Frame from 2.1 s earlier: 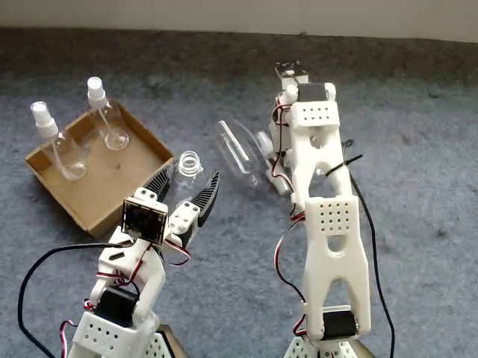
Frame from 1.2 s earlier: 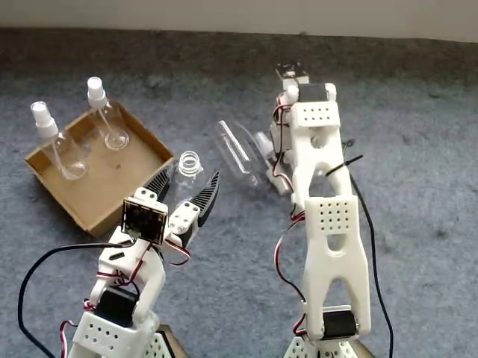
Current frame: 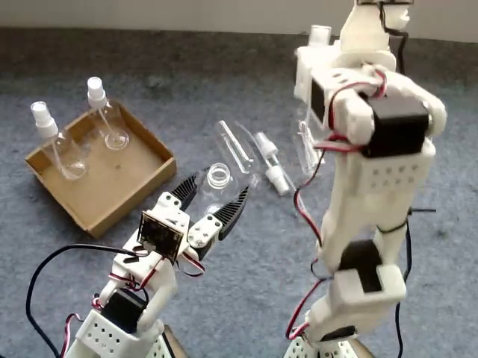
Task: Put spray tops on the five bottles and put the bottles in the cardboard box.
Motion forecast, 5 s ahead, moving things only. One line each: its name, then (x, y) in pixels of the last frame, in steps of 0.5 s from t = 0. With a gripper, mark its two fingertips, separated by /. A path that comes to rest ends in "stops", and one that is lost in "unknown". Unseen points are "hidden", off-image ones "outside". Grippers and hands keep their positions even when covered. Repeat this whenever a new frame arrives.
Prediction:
clear plastic bottle: (217, 192) (231, 203) (258, 234) (265, 247) (265, 247) (265, 247) (265, 247) (264, 246) (263, 244) (260, 242) (256, 241)
white spray top: (318, 49) (323, 79) (337, 137) (331, 129) (349, 133) (343, 144) (336, 155) (330, 159) (325, 153) (316, 158) (300, 181)
left gripper: (208, 169)/(249, 186) (226, 177)/(265, 200) (261, 208)/(294, 240) (271, 222)/(300, 255) (271, 222)/(300, 255) (271, 222)/(300, 255) (271, 222)/(300, 255) (270, 221)/(299, 254) (267, 219)/(297, 252) (264, 217)/(294, 249) (261, 214)/(292, 245)
right gripper: (307, 58)/(332, 57) (306, 77)/(338, 75) (319, 133)/(352, 130) (313, 124)/(346, 123) (331, 128)/(368, 133) (324, 139)/(361, 143) (317, 151)/(354, 153) (311, 155)/(347, 157) (309, 149)/(341, 152) (301, 155)/(331, 156) (286, 177)/(317, 173)

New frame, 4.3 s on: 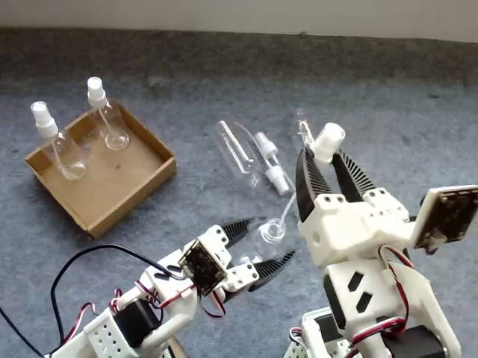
clear plastic bottle: (261, 243) (257, 241) (253, 239) (251, 238) (253, 238) (251, 233) (245, 224) (213, 189) (156, 168) (115, 163) (104, 159)
white spray top: (322, 149) (306, 172) (291, 195) (277, 213) (270, 213) (265, 206) (261, 196) (218, 161) (153, 134) (107, 128) (102, 127)
left gripper: (265, 218)/(295, 251) (262, 215)/(293, 247) (259, 212)/(290, 243) (257, 210)/(288, 240) (256, 210)/(289, 239) (250, 206)/(286, 234) (239, 200)/(280, 225) (200, 168)/(245, 183) (137, 151)/(186, 151) (92, 140)/(141, 134) (82, 131)/(130, 128)
right gripper: (307, 145)/(337, 148) (292, 168)/(323, 166) (277, 191)/(309, 184) (262, 211)/(296, 198) (246, 220)/(289, 198) (258, 218)/(306, 196) (290, 208)/(339, 191) (284, 212)/(330, 199) (266, 210)/(280, 206) (253, 210)/(259, 209) (248, 212)/(254, 210)

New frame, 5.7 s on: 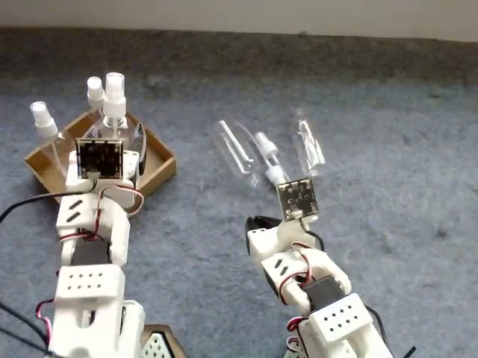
clear plastic bottle: (115, 141) (128, 144) (137, 142) (139, 146) (140, 152) (140, 154) (140, 154) (139, 152) stops
white spray top: (114, 98) (128, 103) (137, 100) (134, 105) (136, 113) stops
left gripper: (96, 123)/(141, 122) (109, 125)/(150, 128) (120, 121)/(159, 122) (121, 128)/(160, 123) (123, 133)/(161, 128) (123, 134)/(161, 130) (123, 134)/(161, 130) (121, 132)/(160, 126) (120, 131)/(160, 126) (122, 131)/(162, 126) (123, 128)/(164, 123)

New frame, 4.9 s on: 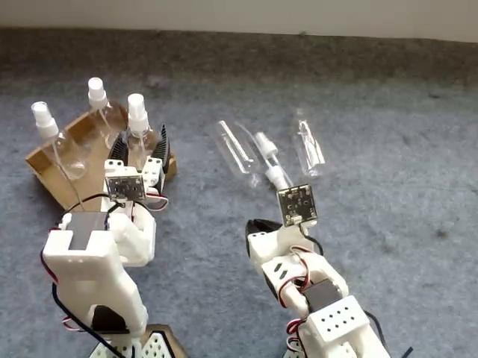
clear plastic bottle: (143, 152) (140, 148) (143, 143) (155, 142) (173, 140) (199, 150) (206, 152) (209, 152) (212, 156) (211, 161) (187, 155)
white spray top: (138, 116) (136, 110) (139, 102) (152, 102) (173, 98) (202, 110) (209, 114) (211, 116) (208, 125) (201, 136) (176, 130)
left gripper: (123, 129)/(164, 124) (121, 124)/(164, 118) (124, 121)/(166, 116) (136, 120)/(179, 118) (156, 118)/(202, 117) (183, 128)/(232, 131) (190, 131)/(240, 136) (192, 131)/(242, 137) (193, 134)/(244, 140) (191, 140)/(241, 144) (166, 137)/(216, 137)
right gripper: (249, 221)/(255, 219) (246, 207)/(251, 206) (246, 207)/(251, 206) (242, 206)/(247, 205) (225, 202)/(229, 200) (216, 189)/(221, 187) (211, 189)/(216, 186) (205, 192)/(211, 188) (210, 190)/(216, 187) (224, 184)/(229, 181) (229, 181)/(234, 178)

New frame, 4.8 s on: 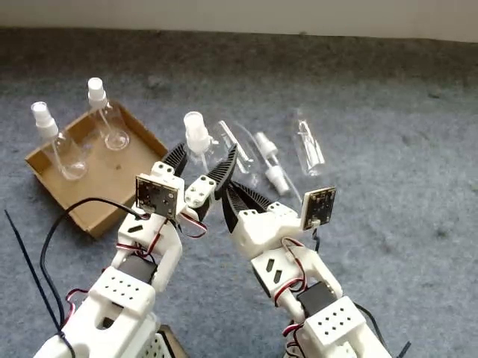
clear plastic bottle: (207, 159) (158, 149) (135, 140) (129, 137) (131, 139) (134, 143) (138, 147) (138, 148) (139, 148) stops
white spray top: (197, 134) (144, 122) (120, 109) (115, 102) (118, 105) (123, 110) (127, 115) (129, 116) (132, 116) (132, 116) (132, 123)
left gripper: (187, 140)/(237, 144) (136, 132)/(184, 126) (113, 125)/(158, 116) (108, 121)/(150, 115) (111, 124)/(151, 119) (115, 128)/(154, 123) (119, 131)/(156, 128) (120, 132)/(157, 130) (121, 132)/(161, 131) (121, 132)/(163, 131) (121, 132)/(168, 132)
right gripper: (225, 183)/(230, 181) (236, 177)/(241, 175) stops

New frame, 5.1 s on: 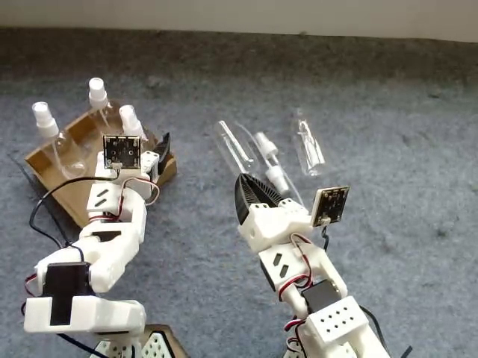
left gripper: (121, 132)/(169, 132) (121, 132)/(170, 132) (117, 132)/(166, 134) (116, 136)/(166, 138) (115, 140)/(165, 141) (117, 153)/(164, 156) (131, 167)/(178, 173) (154, 171)/(202, 179) (187, 159)/(232, 172) (200, 148)/(229, 176) (205, 151)/(213, 186)
right gripper: (239, 175)/(243, 174) (239, 175)/(243, 174) (239, 175)/(243, 174) (239, 175)/(243, 174) (239, 175)/(243, 174) (239, 175)/(243, 174) (239, 175)/(243, 174) (277, 167)/(282, 165) (328, 162)/(332, 162) (356, 165)/(360, 165) (391, 174)/(395, 175)

